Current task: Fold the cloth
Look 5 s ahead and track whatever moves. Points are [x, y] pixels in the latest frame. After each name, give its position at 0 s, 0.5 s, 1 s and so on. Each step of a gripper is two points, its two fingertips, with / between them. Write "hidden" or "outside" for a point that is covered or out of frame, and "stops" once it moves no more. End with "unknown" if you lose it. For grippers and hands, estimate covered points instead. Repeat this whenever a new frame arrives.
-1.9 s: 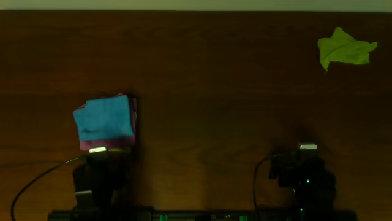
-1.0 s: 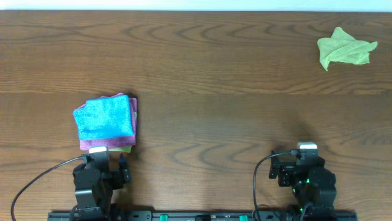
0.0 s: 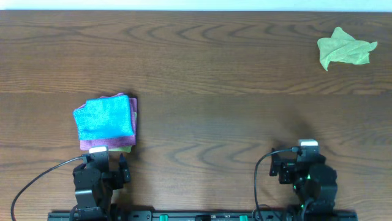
light green cloth: [344, 49] [344, 49] [344, 49] [344, 49] [344, 49] [344, 49] [344, 49] [343, 49] [342, 51] [323, 70] [290, 88]
robot's right gripper: [274, 149]/[306, 149] [308, 105]/[345, 114] [337, 71]/[371, 85] [347, 62]/[377, 76] [360, 39]/[391, 53] [349, 30]/[375, 44] [338, 43]/[359, 59] [334, 46]/[352, 60] [339, 57]/[339, 57] [330, 61]/[330, 61] [287, 75]/[287, 75]

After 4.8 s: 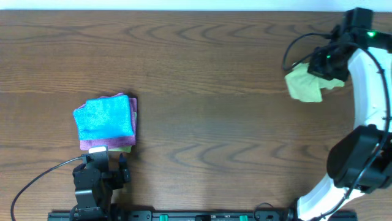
light green cloth: [312, 82] [255, 96] [225, 89] [212, 80] stops
robot's right gripper: [310, 73]/[310, 73] [252, 86]/[252, 86] [220, 81]/[220, 81] [186, 73]/[211, 67] [179, 66]/[205, 61] [245, 59]/[267, 64] [239, 64]/[256, 69] [236, 68]/[249, 72] [237, 68]/[246, 71] [238, 68]/[242, 69] [245, 77]/[245, 77]

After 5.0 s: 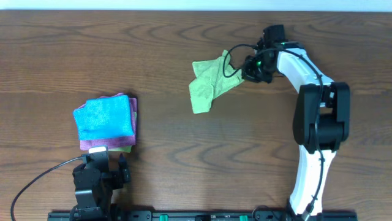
light green cloth: [213, 80] [227, 87] [241, 94] [255, 101] stops
robot's left gripper: [90, 161]/[121, 156] [90, 161]/[121, 156] [90, 161]/[121, 156] [90, 161]/[120, 156] [100, 157]/[128, 150] [95, 132]/[126, 123] [149, 77]/[174, 67] [200, 86]/[229, 83] [220, 96]/[247, 93] [242, 115]/[270, 116] [241, 122]/[268, 124]
robot's right gripper: [245, 77]/[245, 77] [269, 88]/[269, 88] [282, 98]/[282, 98] [281, 97]/[298, 101] [275, 95]/[304, 102] [271, 89]/[299, 97] [270, 89]/[297, 98] [271, 88]/[298, 97] [305, 71]/[329, 85] [326, 68]/[347, 86] [324, 67]/[345, 85]

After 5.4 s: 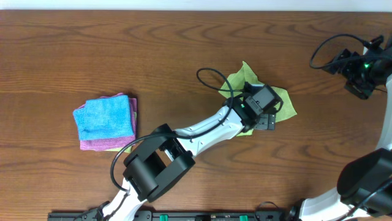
light green cloth: [255, 101] [255, 101] [255, 101] [255, 102] [255, 103] [248, 103] [236, 106] [233, 106] stops
robot's left gripper: [243, 116]/[270, 118] [243, 117]/[267, 119] [239, 116]/[262, 120] [247, 122]/[250, 122] [237, 114]/[238, 114] [210, 104]/[211, 104] [196, 106]/[197, 107] [173, 112]/[197, 113] [172, 113]/[198, 112] [188, 114]/[215, 111] [185, 121]/[213, 117]
robot's right gripper: [324, 67]/[344, 85] [324, 67]/[344, 85] [323, 67]/[343, 84] [323, 66]/[343, 84] [322, 70]/[342, 87] [319, 75]/[340, 90] [315, 80]/[336, 95] [312, 84]/[334, 95] [296, 129]/[317, 140] [293, 127]/[310, 140] [279, 125]/[294, 137]

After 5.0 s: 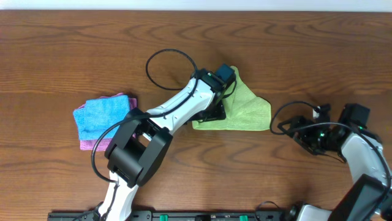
light green cloth: [233, 106] [233, 107] [234, 107] [234, 108] [233, 109] [231, 110] [230, 109] [230, 108] [232, 113] [232, 117] [228, 126]
robot's left gripper: [185, 121]/[213, 117] [189, 122]/[212, 116] [197, 123]/[206, 119] [198, 122]/[204, 120] [196, 122]/[201, 121] [194, 122]/[199, 121] [195, 122]/[199, 121] [197, 122]/[197, 122] [201, 117]/[201, 117] [197, 121]/[197, 121] [192, 123]/[193, 122]
robot's right gripper: [279, 125]/[294, 137] [272, 126]/[287, 138] [266, 121]/[279, 133] [249, 115]/[259, 125] [243, 131]/[253, 144] [244, 131]/[253, 141] [251, 128]/[256, 132] [256, 129]/[256, 129] [266, 138]/[266, 138] [271, 136]/[271, 136] [278, 127]/[278, 127]

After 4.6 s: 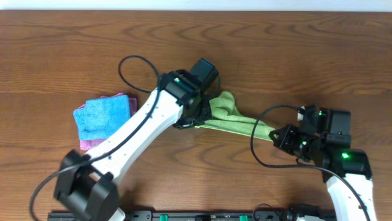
light green cloth: [232, 118] [228, 127] [232, 141] [235, 143] [232, 134] [229, 124] [223, 115] [221, 110] [220, 105] stops
robot's left gripper: [196, 121]/[197, 121] [191, 123]/[192, 123] [191, 141]/[191, 141] [195, 142]/[196, 142] [194, 129]/[195, 129] [194, 109]/[195, 109] [192, 96]/[193, 96] [191, 90]/[191, 90] [174, 77]/[193, 72] [169, 74]/[193, 69] [157, 64]/[184, 58]
robot's right gripper: [272, 134]/[272, 134] [279, 129]/[279, 129] [281, 147]/[281, 147] [287, 140]/[287, 140] [284, 122]/[284, 122] [280, 104]/[280, 104] [266, 88]/[266, 88] [258, 81]/[258, 81] [262, 66]/[263, 67] [251, 64]/[276, 70] [255, 66]/[282, 73]

